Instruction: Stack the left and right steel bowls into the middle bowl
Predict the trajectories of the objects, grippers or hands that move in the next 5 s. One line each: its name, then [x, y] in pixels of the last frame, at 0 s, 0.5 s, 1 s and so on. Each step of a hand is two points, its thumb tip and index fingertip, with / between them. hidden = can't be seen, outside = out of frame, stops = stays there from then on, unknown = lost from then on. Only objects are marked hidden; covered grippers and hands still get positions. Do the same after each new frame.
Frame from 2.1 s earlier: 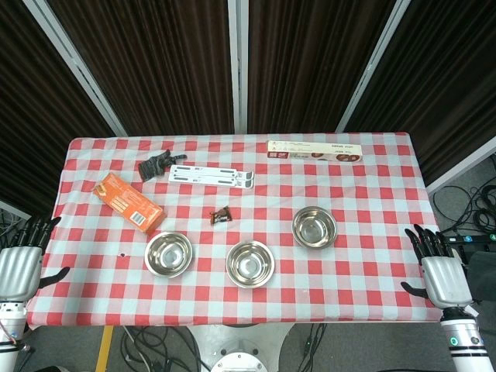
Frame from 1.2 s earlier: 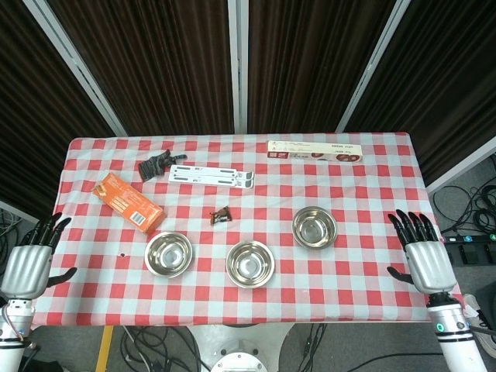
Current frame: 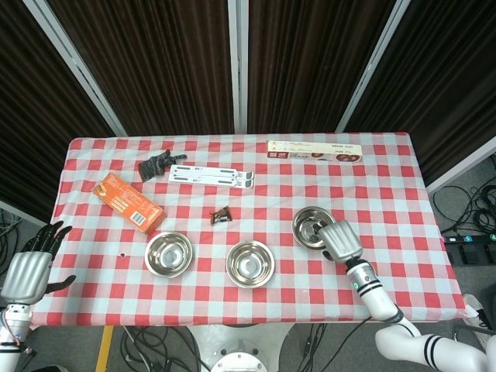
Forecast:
steel bowl: [315, 227] [315, 227] [315, 224] [312, 225] [285, 231] [256, 253] [260, 253] [254, 259] stops
left hand: [74, 277]/[71, 226] [74, 277]/[71, 226] [74, 277]/[71, 227] [74, 277]/[71, 227] [72, 275]/[67, 226] [69, 276]/[63, 226] [68, 275]/[62, 226] [67, 274]/[60, 224] [74, 274]/[68, 225] [107, 288]/[114, 241] [142, 295]/[157, 262]
right hand: [323, 253]/[314, 226] [314, 249]/[306, 229] [312, 245]/[303, 226] [310, 247]/[300, 228] [289, 257]/[274, 236] [266, 282]/[247, 261] [271, 280]/[250, 261] [271, 281]/[241, 247] [291, 255]/[263, 208] [346, 229]/[335, 171] [358, 233]/[350, 174]

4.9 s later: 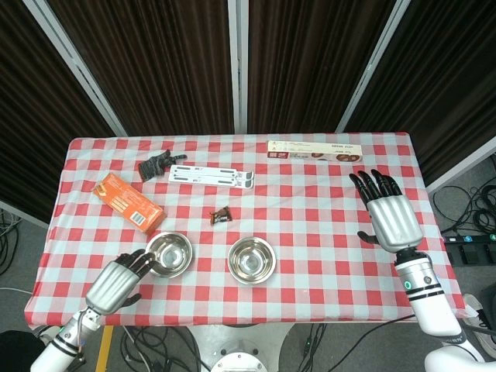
steel bowl: [168, 254] [168, 254] [168, 254] [168, 254] [170, 254] [177, 255] [179, 255] [194, 252] [226, 255] [250, 257] [253, 258]
left hand: [140, 296]/[155, 263] [152, 288]/[173, 260] [154, 284]/[172, 262] [160, 279]/[176, 262] [165, 278]/[179, 262] [168, 278]/[178, 262] [171, 277]/[180, 260] [185, 275]/[196, 255] [219, 279]/[229, 256] [242, 280]/[256, 257] [235, 269]/[248, 249]
right hand: [358, 233]/[350, 174] [360, 232]/[353, 174] [362, 232]/[355, 174] [363, 233]/[356, 175] [364, 234]/[357, 177] [366, 235]/[361, 177] [367, 235]/[362, 177] [369, 229]/[365, 170] [376, 220]/[381, 157] [384, 216]/[393, 152] [383, 218]/[391, 153]

